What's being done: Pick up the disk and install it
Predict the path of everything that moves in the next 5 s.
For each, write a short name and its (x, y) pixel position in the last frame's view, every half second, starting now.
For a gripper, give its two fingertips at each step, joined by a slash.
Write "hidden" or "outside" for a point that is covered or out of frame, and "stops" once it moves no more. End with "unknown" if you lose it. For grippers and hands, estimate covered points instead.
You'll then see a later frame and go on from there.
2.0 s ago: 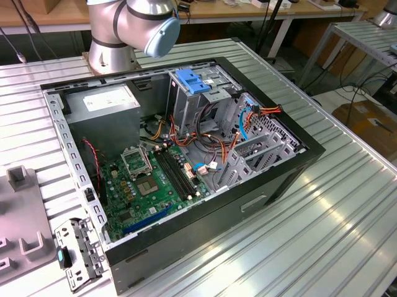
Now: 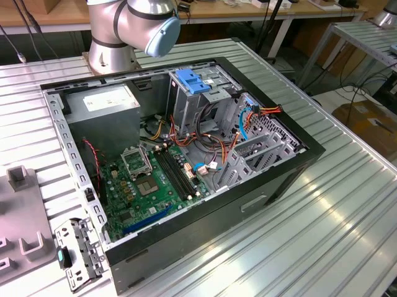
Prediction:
hard disk in blue caddy: hidden hidden hidden hidden (0, 74) (1, 67) (1, 59) (3, 58) (4, 58) (6, 58) (12, 59)

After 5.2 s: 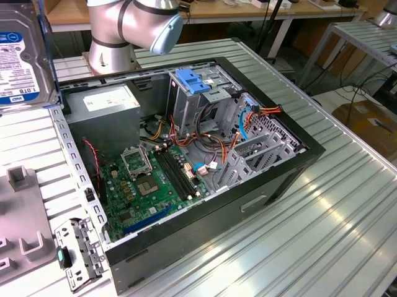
hard disk in blue caddy: (15, 59) (30, 57) (41, 56) (50, 55) (58, 54) (66, 53) (76, 55) (86, 59) (104, 59) (126, 58) (137, 57)
gripper: outside outside (3, 33)/(6, 44) (15, 32)/(19, 43) (27, 31)/(31, 42) (37, 30)/(42, 41) (42, 36)/(46, 47) (59, 39)/(65, 51) (83, 38)/(89, 49) (107, 37)/(114, 47) (118, 37)/(125, 47)

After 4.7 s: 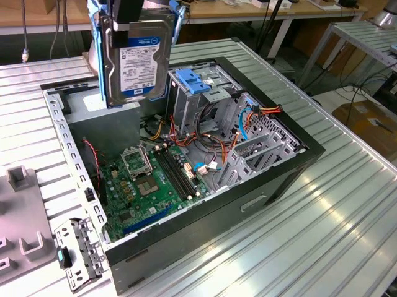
hard disk in blue caddy: (135, 57) (139, 57) (142, 56) (144, 58) (145, 60) (147, 61) (149, 63) (151, 64) (155, 64) stops
gripper: (114, 37)/(121, 47) (119, 37)/(126, 47) (120, 36)/(128, 46) (121, 36)/(128, 47) (122, 38)/(129, 49) (124, 41)/(131, 51) (126, 43)/(133, 54) (130, 44)/(137, 55) (134, 44)/(142, 54) stops

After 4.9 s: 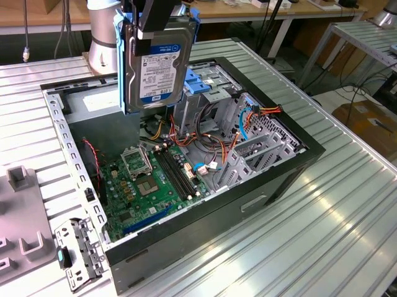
hard disk in blue caddy: (156, 64) (157, 65) (165, 68) (179, 73) (179, 74) (180, 75) (181, 76) (182, 77) (187, 83) stops
gripper: (135, 44)/(142, 54) (135, 44)/(143, 55) (148, 54)/(157, 66) (158, 53)/(167, 64) (159, 53)/(168, 64) (159, 53)/(168, 64) (159, 53)/(168, 64) (161, 55)/(170, 66) (167, 62)/(177, 73) (170, 65)/(180, 77) (170, 65)/(180, 77)

